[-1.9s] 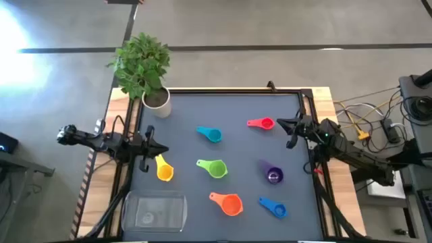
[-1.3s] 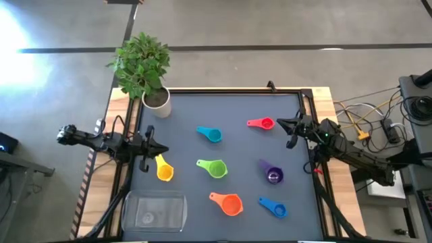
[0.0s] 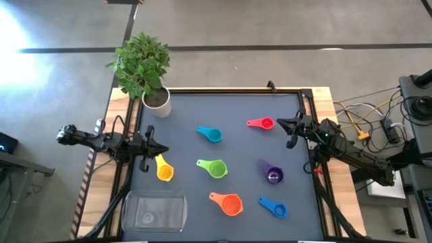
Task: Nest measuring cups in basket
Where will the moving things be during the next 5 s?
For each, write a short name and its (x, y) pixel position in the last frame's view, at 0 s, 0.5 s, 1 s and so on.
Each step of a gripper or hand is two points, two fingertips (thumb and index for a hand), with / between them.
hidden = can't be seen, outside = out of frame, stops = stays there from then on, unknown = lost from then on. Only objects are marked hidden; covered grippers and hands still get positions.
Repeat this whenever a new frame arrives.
passer-by's hand: outside outside (5, 164)/(6, 170) (32, 151)/(30, 157) (80, 81)/(76, 88) outside outside outside outside outside outside
robot's right gripper: (275, 122)/(275, 122) (275, 122)/(275, 122) (275, 122)/(275, 122) (277, 118)/(277, 118) (274, 127)/(274, 126) (265, 139)/(266, 137) (257, 158)/(258, 154) (242, 165)/(243, 156) (247, 165)/(249, 156) (235, 167)/(236, 158) (223, 169)/(224, 161)

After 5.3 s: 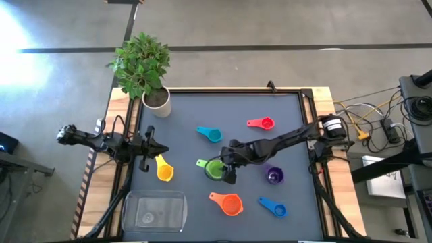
green measuring cup: (213, 168) (215, 166) (219, 172) (227, 182) (229, 194) (228, 196) (228, 198) (227, 199) (226, 202) (223, 209) (223, 211)
orange measuring cup: (227, 204) (227, 204) (227, 204) (227, 204) (228, 203) (230, 200) (232, 197) (232, 196) (230, 200) (227, 207) (227, 208)
robot's right gripper: (220, 168)/(222, 159) (223, 165)/(224, 159) (225, 162)/(225, 161) (236, 176)/(236, 176) (236, 194)/(236, 194) (236, 192)/(237, 192) (236, 194)/(238, 191) (234, 193)/(236, 187) (233, 194)/(235, 185) (230, 198)/(232, 187) (229, 205)/(230, 194)

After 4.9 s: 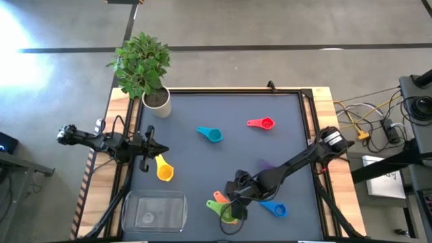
green measuring cup: (223, 211) (223, 211) (228, 203) (231, 185) (232, 177) stops
orange measuring cup: (227, 208) (227, 208) (230, 200) (232, 183) (232, 175) stops
robot's right gripper: (229, 204)/(230, 193) (228, 206)/(229, 196) (233, 195)/(233, 195) (235, 172)/(235, 172) (233, 169)/(232, 165) (249, 168)/(249, 158) (260, 166)/(265, 154) (263, 169)/(269, 156) (264, 174)/(269, 161) (264, 178)/(269, 164) (265, 174)/(267, 167)

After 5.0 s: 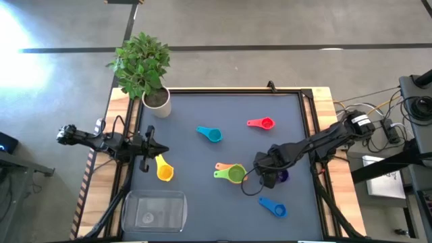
green measuring cup: (232, 174) (232, 174) (232, 174) (232, 174) (233, 174) (234, 175) (235, 175) (237, 175) (239, 175) (241, 175) (243, 175)
orange measuring cup: (232, 173) (232, 173) (232, 173) (232, 173) (233, 173) (234, 173) (236, 174) (237, 174) (239, 174) (241, 175) (243, 175)
purple measuring cup: (276, 173) (263, 172) (250, 171) (238, 171) (237, 171) (236, 172) (237, 172) (237, 172) (239, 172) (241, 173) (243, 173)
robot's right gripper: (265, 174)/(267, 167) (258, 173)/(259, 168) (233, 167)/(234, 161) (226, 172)/(226, 166) (226, 173)/(226, 162) (228, 181)/(226, 165) (226, 181)/(225, 163) (227, 182)/(227, 165) (229, 177)/(230, 159) (231, 177)/(234, 160) (232, 176)/(235, 162)

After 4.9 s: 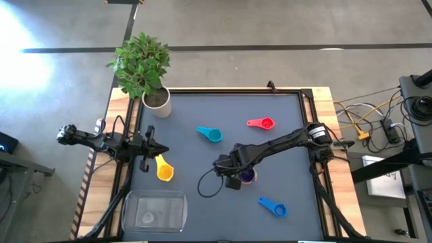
green measuring cup: (242, 175) (244, 175) (245, 174) (246, 174) (247, 174) (248, 173) (248, 173) (248, 173) (251, 171) (254, 168) (254, 164)
orange measuring cup: (242, 175) (244, 175) (245, 174) (246, 174) (247, 174) (248, 174) (248, 174) (248, 174) (251, 171) (254, 168) (254, 164)
purple measuring cup: (243, 173) (244, 173) (245, 173) (246, 173) (247, 173) (248, 173) (248, 173) (248, 173) (251, 171) (254, 170) (254, 166)
robot's right gripper: (232, 176)/(235, 161) (233, 174)/(235, 166) (235, 174)/(236, 167) (238, 176)/(242, 161) (236, 168)/(243, 154) (236, 167)/(246, 155) (237, 166)/(247, 157) (236, 170)/(246, 161) (236, 172)/(245, 162) (242, 170)/(245, 166) (235, 168)/(236, 166)

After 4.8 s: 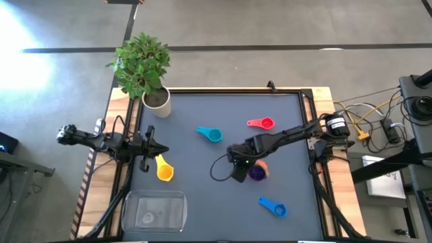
purple measuring cup: (255, 169) (251, 161) stops
robot's left gripper: (169, 149)/(169, 149) (169, 149)/(169, 149) (169, 149)/(169, 149) (169, 149)/(169, 149) (169, 149)/(169, 149) (169, 149)/(169, 149) (169, 149)/(169, 149) (164, 132)/(164, 132) (175, 137)/(175, 137) (164, 152)/(166, 157) (166, 155)/(167, 167)
robot's right gripper: (239, 169)/(241, 166) (236, 167)/(236, 166) (230, 164)/(230, 160) (238, 155)/(237, 150) (254, 159)/(253, 154) (253, 159)/(252, 153) (252, 153)/(252, 149) stops

